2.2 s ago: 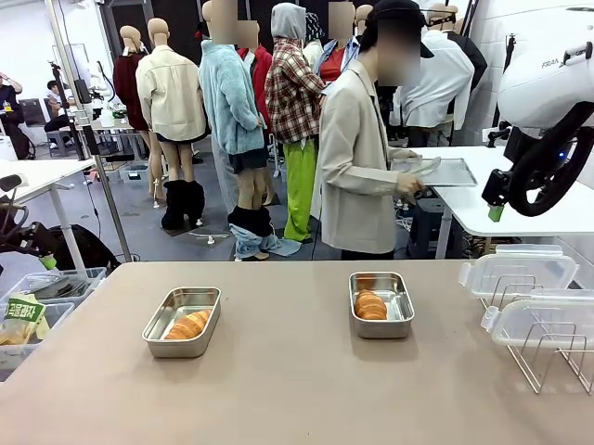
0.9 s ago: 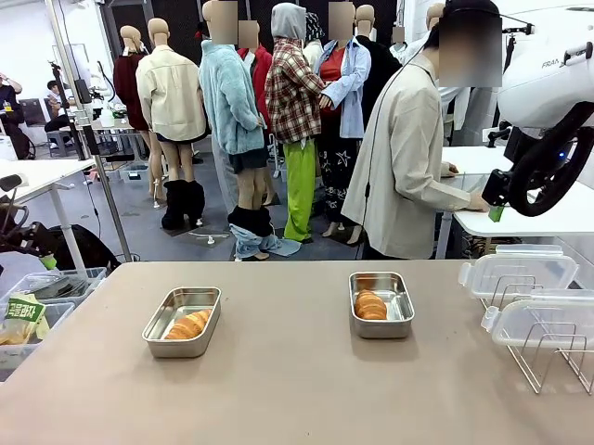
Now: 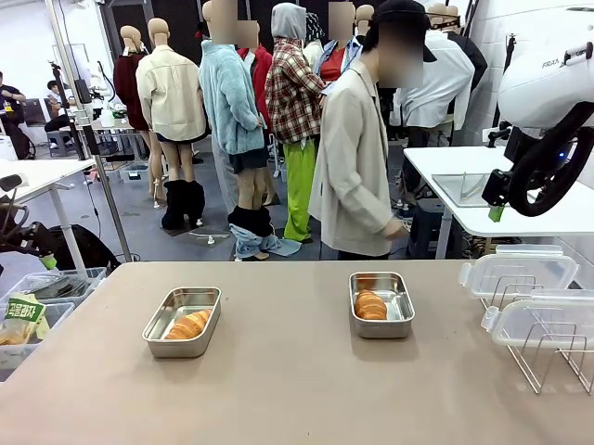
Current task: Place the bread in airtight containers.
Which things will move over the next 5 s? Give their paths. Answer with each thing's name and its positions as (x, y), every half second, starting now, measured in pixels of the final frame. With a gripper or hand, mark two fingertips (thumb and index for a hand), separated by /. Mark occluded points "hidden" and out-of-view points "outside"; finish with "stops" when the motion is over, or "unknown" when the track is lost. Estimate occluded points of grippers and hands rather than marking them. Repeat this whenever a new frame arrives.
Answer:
hand on the left: (406, 228)/(402, 235) (312, 256)/(308, 263) (297, 260)/(292, 268) (282, 264)/(276, 272) outside outside outside outside outside outside outside
robot's right gripper: (537, 213)/(495, 220) (537, 213)/(495, 220) (537, 213)/(495, 220) (537, 213)/(495, 220) (537, 213)/(495, 220) (537, 213)/(495, 220) (537, 213)/(495, 220) (537, 213)/(495, 220) (538, 213)/(496, 220) (553, 232)/(538, 253) (547, 261)/(574, 287)

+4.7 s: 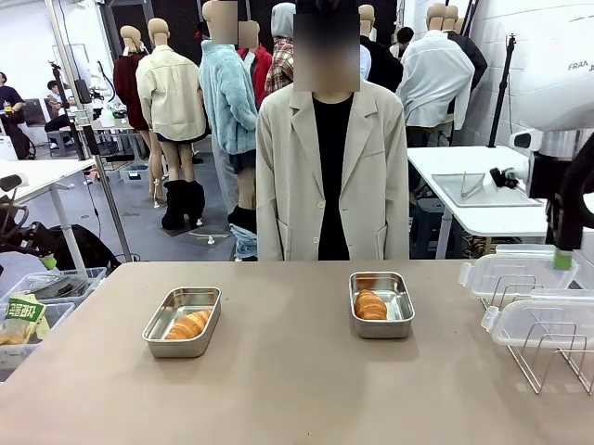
clear plastic lid: (549, 321) (549, 321) (549, 321) (549, 320) (549, 318) (549, 316) (548, 311) (544, 292) (506, 219) (401, 185) (395, 188)
hand on the right: outside outside outside outside outside outside outside outside outside (377, 261)/(382, 270) (382, 242)/(388, 249)
robot's right gripper: (554, 248)/(560, 270) (538, 267)/(566, 295) (533, 283)/(556, 311) (518, 292)/(537, 320) (522, 303)/(531, 317) (526, 307)/(527, 309) (526, 306)/(527, 309) (526, 281)/(527, 284) (481, 211)/(482, 214) (388, 178)/(388, 181) (369, 181)/(368, 184)

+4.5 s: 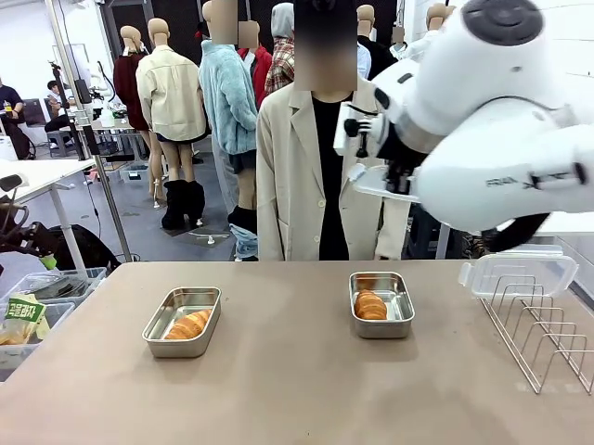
clear plastic lid: (401, 185) (395, 188) (389, 190) (383, 192) (391, 195) (401, 198) (387, 184) (371, 188) (356, 193) (343, 200) (330, 208)
hand on the right: (377, 261)/(382, 270) (382, 242)/(388, 249) (388, 223)/(394, 229) (394, 204)/(399, 209) (394, 203)/(398, 212) (392, 204)/(395, 213) (383, 194)/(384, 201) (375, 196)/(371, 203) (368, 200)/(359, 208) (360, 210)/(351, 223) (352, 221)/(342, 238)
robot's right gripper: (388, 178)/(388, 181) (369, 181)/(368, 184) (370, 185)/(369, 188) (370, 187)/(370, 190) (396, 184)/(395, 194) (483, 190)/(497, 214) (504, 213)/(538, 233) (504, 224)/(534, 243) stops

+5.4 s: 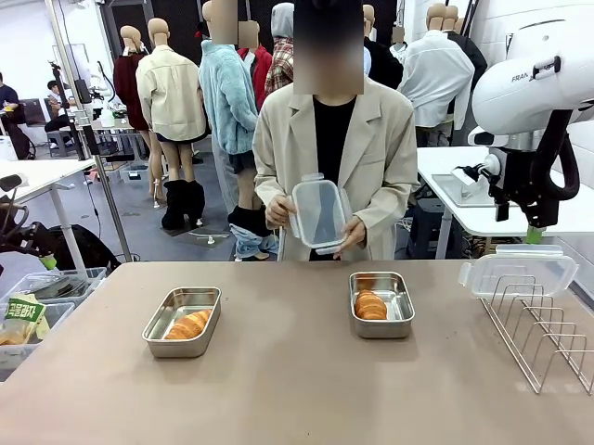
clear plastic lid: (319, 214) (258, 240) (198, 282) (184, 308) (182, 311) stops
hand on the left: (296, 210)/(289, 215) (236, 236)/(223, 245) (176, 278)/(156, 291) (159, 307)/(138, 320) (157, 311)/(142, 321) (156, 310)/(142, 322) (156, 310)/(142, 323) (157, 311)/(141, 325) (182, 328)/(166, 348) (189, 333)/(173, 354) (182, 327)/(163, 348)
hand on the right: (345, 230)/(335, 250) (284, 244)/(283, 260) (226, 280)/(233, 294) (210, 301)/(224, 312) (209, 304)/(221, 314) (207, 303)/(219, 311) (207, 304)/(221, 313) (206, 305)/(224, 316) (208, 306)/(222, 315) (208, 307)/(222, 317) (206, 309)/(217, 322)

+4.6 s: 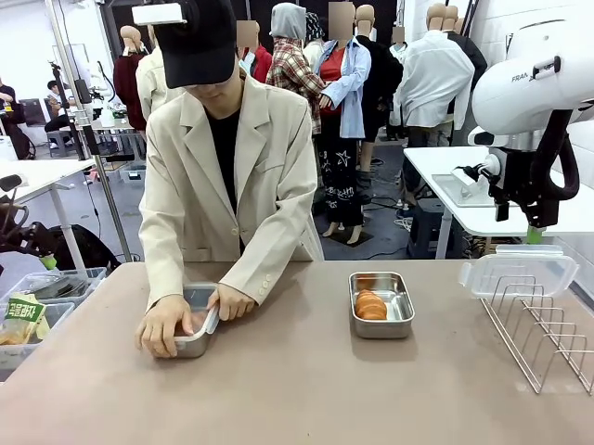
hand on the left: (189, 333)/(174, 354) (180, 326)/(161, 347) (170, 319)/(148, 339) (162, 313)/(138, 333) outside outside outside outside outside outside outside
hand on the right: (208, 307)/(222, 318) (205, 310)/(216, 323) (202, 312)/(210, 329) (200, 314)/(205, 333) outside outside outside outside outside outside outside
robot's right gripper: (503, 223)/(531, 243) (503, 223)/(531, 243) (503, 223)/(531, 243) (503, 223)/(531, 243) (503, 223)/(531, 243) (503, 223)/(531, 243) (503, 223)/(531, 243) (503, 223)/(531, 243) (503, 223)/(531, 243) (499, 227)/(525, 248) (498, 254)/(522, 274)

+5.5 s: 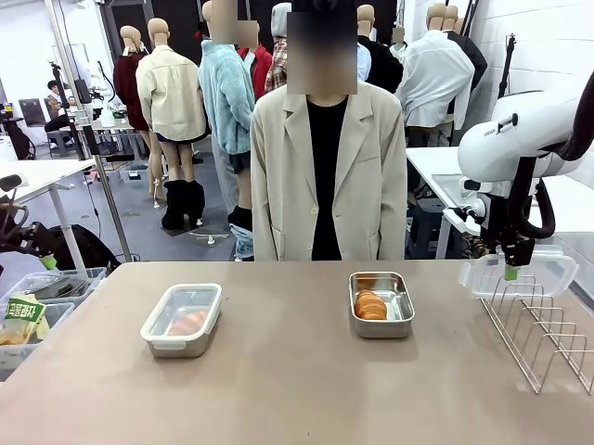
clear plastic lid: (521, 274) (518, 270) (520, 257) (512, 221) (463, 175) (416, 172) (410, 167) (402, 175) (389, 192) (381, 187) (364, 193)
hand on the right: outside outside outside outside outside (368, 229)/(366, 232) (401, 184)/(408, 182) (393, 183)/(400, 183) (381, 195)/(385, 200) (377, 189)/(378, 196) (364, 193)/(361, 200)
robot's right gripper: (493, 267)/(509, 281) (499, 268)/(503, 272) (502, 257)/(503, 259) (504, 217)/(506, 219) (447, 171)/(449, 173) (404, 169)/(405, 171) (400, 164)/(402, 167) (401, 164)/(404, 169) (455, 165)/(476, 181) (500, 188)/(537, 203) (499, 190)/(535, 205)

